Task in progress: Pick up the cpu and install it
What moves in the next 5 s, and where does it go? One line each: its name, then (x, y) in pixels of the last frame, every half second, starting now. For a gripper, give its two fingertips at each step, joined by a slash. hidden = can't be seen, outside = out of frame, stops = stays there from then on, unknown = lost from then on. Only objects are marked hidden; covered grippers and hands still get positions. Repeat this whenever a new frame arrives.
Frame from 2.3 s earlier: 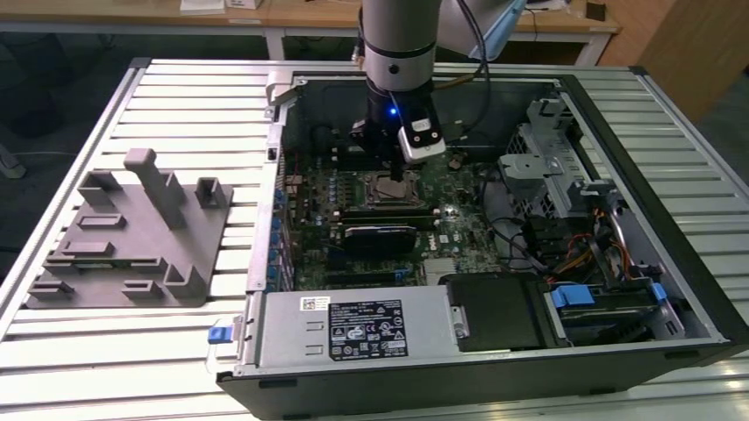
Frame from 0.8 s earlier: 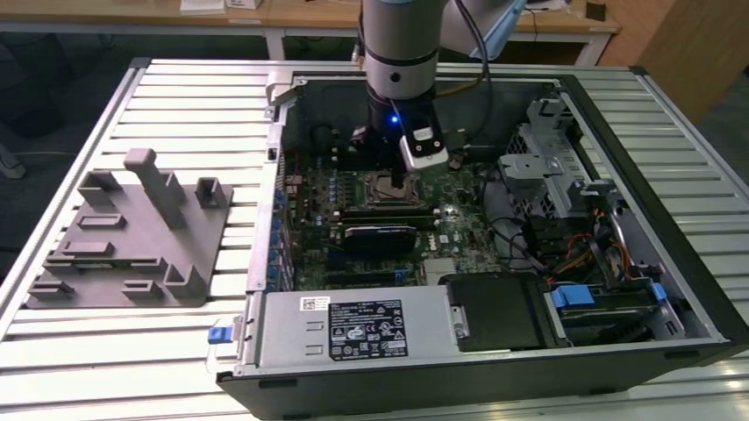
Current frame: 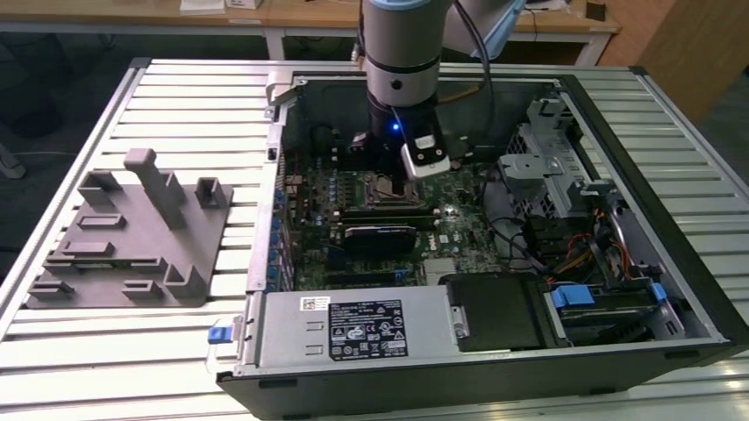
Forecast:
gripper: (398, 190)/(397, 189) (397, 193)/(397, 193) (395, 195)/(394, 195) (394, 195)/(393, 194) (393, 194)/(393, 194) (393, 195)/(393, 195) (392, 197)/(392, 197) (385, 198)/(385, 198) stops

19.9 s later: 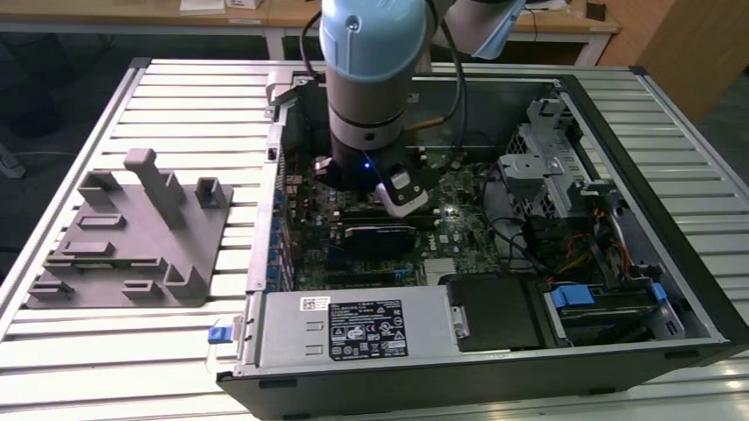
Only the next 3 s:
gripper: (361, 196)/(361, 196) (362, 194)/(361, 194) (362, 195)/(361, 195) (364, 193)/(364, 193) (367, 188)/(366, 188) (370, 186)/(370, 186) (375, 185)/(374, 185)

